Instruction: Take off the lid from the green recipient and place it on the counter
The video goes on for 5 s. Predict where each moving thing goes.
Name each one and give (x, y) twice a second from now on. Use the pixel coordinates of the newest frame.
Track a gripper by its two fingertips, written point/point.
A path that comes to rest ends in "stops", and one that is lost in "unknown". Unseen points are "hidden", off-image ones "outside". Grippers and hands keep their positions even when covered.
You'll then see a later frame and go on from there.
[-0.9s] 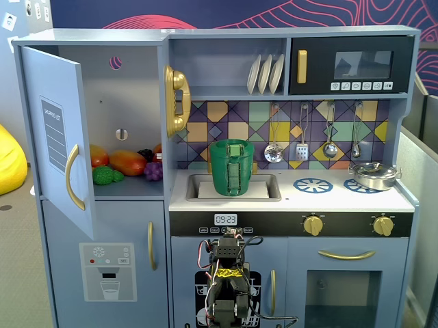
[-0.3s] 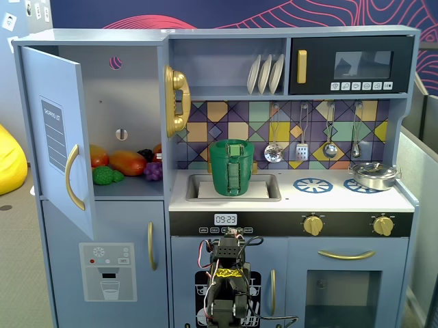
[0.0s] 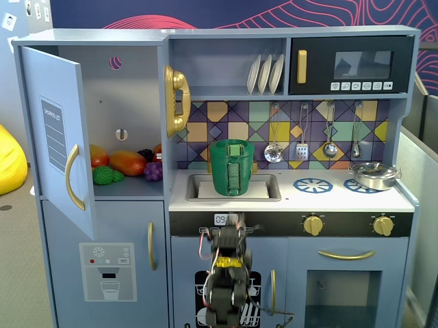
round green lid: (232, 148) (232, 148) (232, 148) (232, 148) (232, 148) (256, 151) (295, 158) (311, 185) stops
black robot gripper: (231, 223)/(237, 223) (226, 170)/(237, 170) (225, 150)/(243, 150) (227, 149)/(242, 149) (228, 149)/(241, 149) (250, 152)/(262, 153) (287, 158)/(297, 161) (302, 184)/(311, 188) (300, 186)/(315, 191) (257, 184)/(269, 189) (244, 211)/(252, 213)

